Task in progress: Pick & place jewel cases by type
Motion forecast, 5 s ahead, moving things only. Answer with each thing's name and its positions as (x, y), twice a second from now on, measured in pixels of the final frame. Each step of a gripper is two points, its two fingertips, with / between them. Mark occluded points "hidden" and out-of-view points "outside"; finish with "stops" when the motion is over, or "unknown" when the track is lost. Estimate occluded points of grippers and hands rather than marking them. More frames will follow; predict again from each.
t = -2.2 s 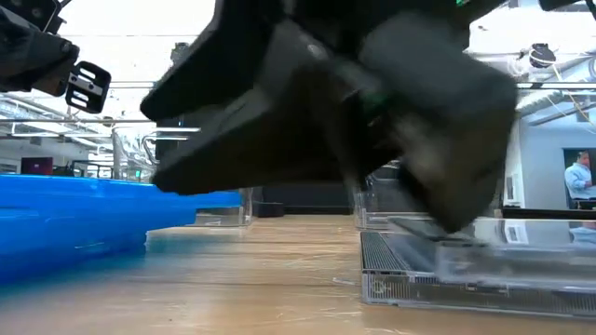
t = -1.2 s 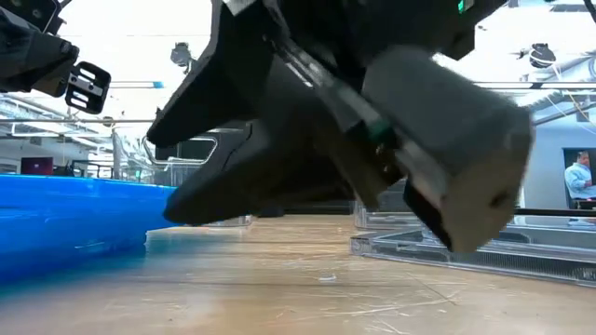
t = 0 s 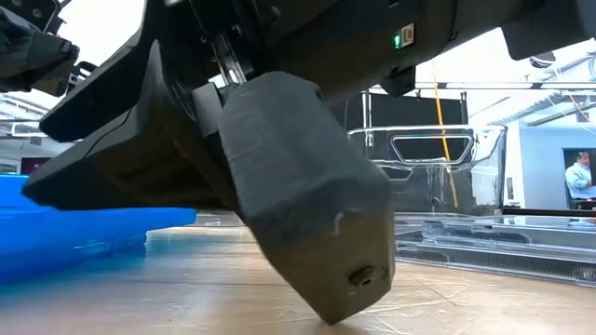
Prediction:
right gripper: (42, 126)/(23, 190) (89, 120)/(75, 182) (136, 114)/(128, 175) (133, 100)/(125, 166) (133, 81)/(129, 155) (137, 115)/(133, 181) (154, 131)/(148, 195) (183, 37)/(175, 71) (169, 0)/(162, 19) (176, 44)/(180, 71) (193, 100)/(209, 137)
left gripper: outside outside (19, 186)/(28, 186) (59, 194)/(68, 193) (63, 197)/(72, 195) stops

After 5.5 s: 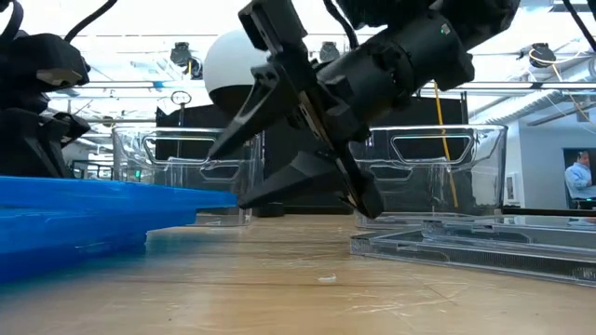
translucent blue case: (98, 193) (98, 193) (101, 193) (102, 185) (101, 179) (94, 157) (122, 93) (207, 6) (222, 49) (215, 91) (197, 123)
right gripper: (210, 155)/(238, 204) (213, 163)/(242, 208) (212, 163)/(240, 207) (193, 161)/(219, 207) (180, 154)/(200, 197) (172, 121)/(185, 150) (166, 83)/(175, 102) outside (245, 35)/(253, 39) (238, 59)/(245, 66) (228, 91)/(234, 104)
left gripper: (63, 198)/(73, 196) (58, 205)/(67, 203) (76, 198)/(86, 196) (74, 201)/(83, 199) (73, 202)/(82, 200) (68, 189)/(77, 187) (61, 170)/(71, 168) outside outside outside outside

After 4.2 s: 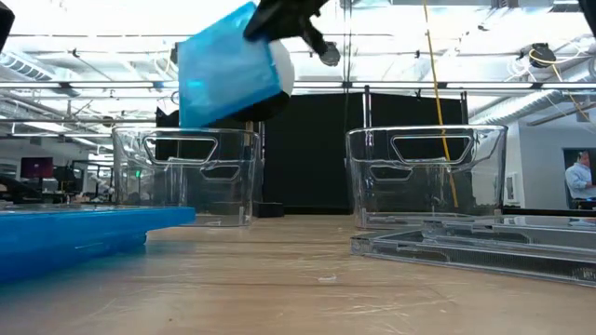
translucent blue case: (228, 67) (207, 106) (193, 125) (185, 141) (181, 164) (180, 175) (179, 178) (179, 208) (179, 215) stops
right gripper: (245, 35)/(253, 39) (234, 75)/(240, 84) (225, 94)/(231, 106) (218, 108)/(225, 119) (216, 128)/(223, 139) (212, 134)/(225, 152) (209, 133)/(228, 159) (225, 127)/(250, 146) (250, 36)/(260, 58) outside outside

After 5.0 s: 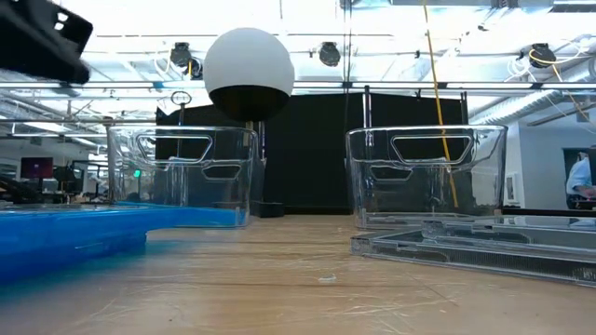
left gripper: (82, 79)/(88, 71) outside outside outside outside outside outside outside outside (372, 4)/(376, 0) (463, 26)/(468, 15)

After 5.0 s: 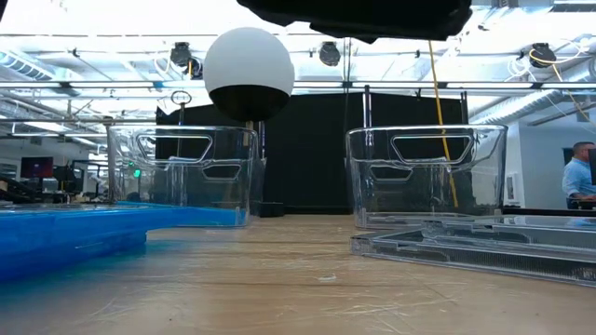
left gripper: (463, 26)/(468, 15) (454, 46)/(461, 35) (445, 64)/(452, 54) (436, 82)/(444, 72) (424, 94)/(433, 83) (412, 101)/(421, 90) (401, 107)/(412, 95) (401, 105)/(412, 94) (401, 104)/(412, 92) (401, 102)/(412, 90) (404, 113)/(414, 102)

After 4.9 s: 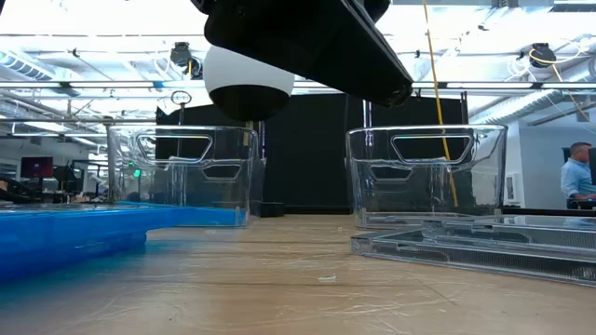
clear jewel case: (520, 233) (520, 233) (520, 233) (520, 233) (522, 233) (533, 230) (535, 210) (528, 181) (504, 96) (480, 23) (442, 16)
clear jewel case: (480, 253) (480, 253) (480, 253) (480, 253) (480, 253) (480, 253) (477, 255) (462, 248) stops
left gripper: (401, 102)/(412, 90) (414, 157)/(424, 147) (427, 211)/(436, 204) (433, 232)/(443, 225) (441, 236)/(452, 228) (469, 239)/(481, 231) (486, 246)/(497, 237) (446, 215)/(457, 207) (335, 224)/(353, 215) (248, 244)/(272, 233) (238, 251)/(261, 241)

